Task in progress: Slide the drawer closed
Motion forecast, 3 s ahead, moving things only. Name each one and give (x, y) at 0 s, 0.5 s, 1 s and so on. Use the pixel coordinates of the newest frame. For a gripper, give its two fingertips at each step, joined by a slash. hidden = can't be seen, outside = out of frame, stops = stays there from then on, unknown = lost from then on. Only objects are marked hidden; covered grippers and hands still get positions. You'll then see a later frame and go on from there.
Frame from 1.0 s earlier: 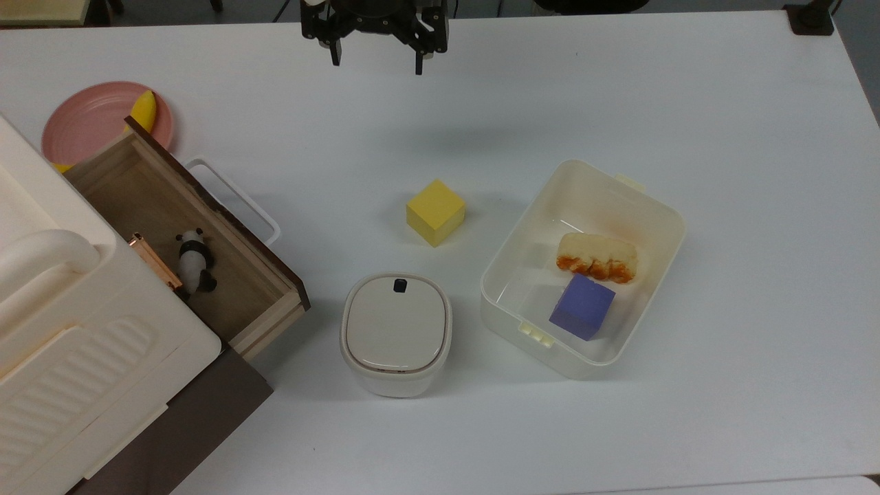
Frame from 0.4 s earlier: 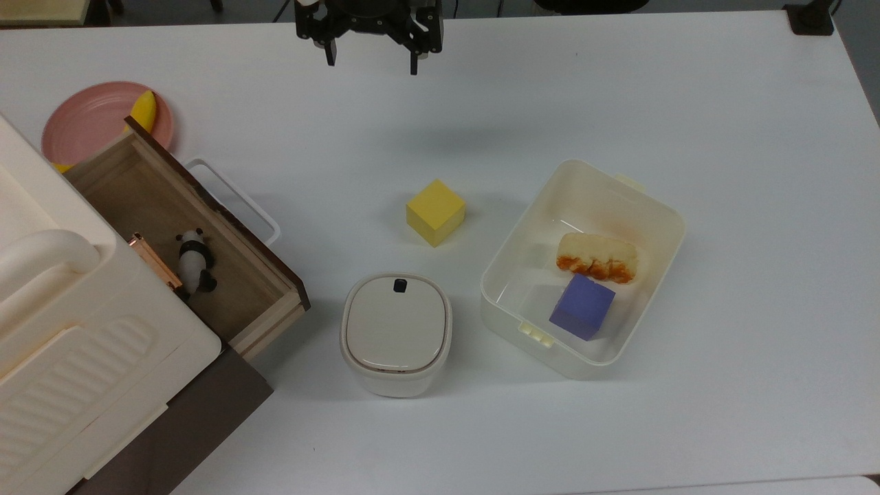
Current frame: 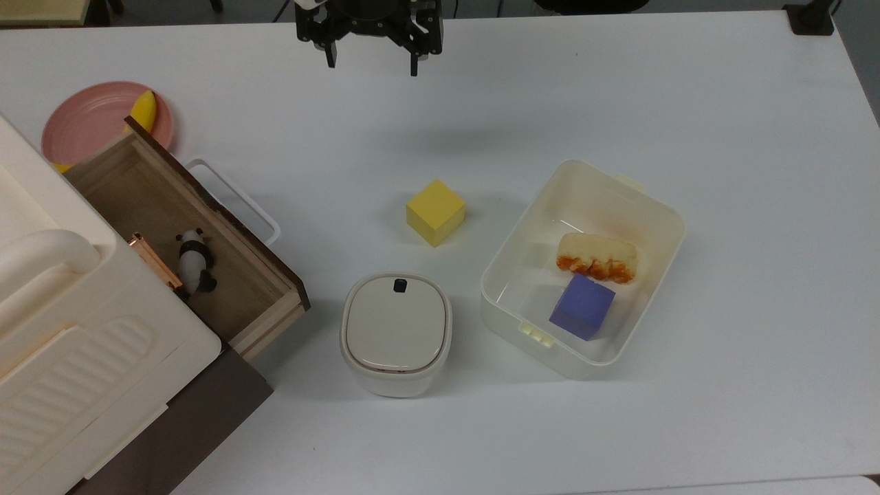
brown wooden drawer with white handle: (168, 253) (168, 253) (168, 253) (150, 267) (102, 306) (92, 315) (92, 315)
toy panda: (195, 261) (195, 261) (195, 261) (177, 273) hidden hidden hidden
gripper: (335, 61)/(411, 68) (344, 83)/(376, 87) (320, 142)/(321, 142) (262, 210)/(263, 211) (187, 244)/(188, 244) (218, 230)/(219, 230) (344, 131)/(376, 134)

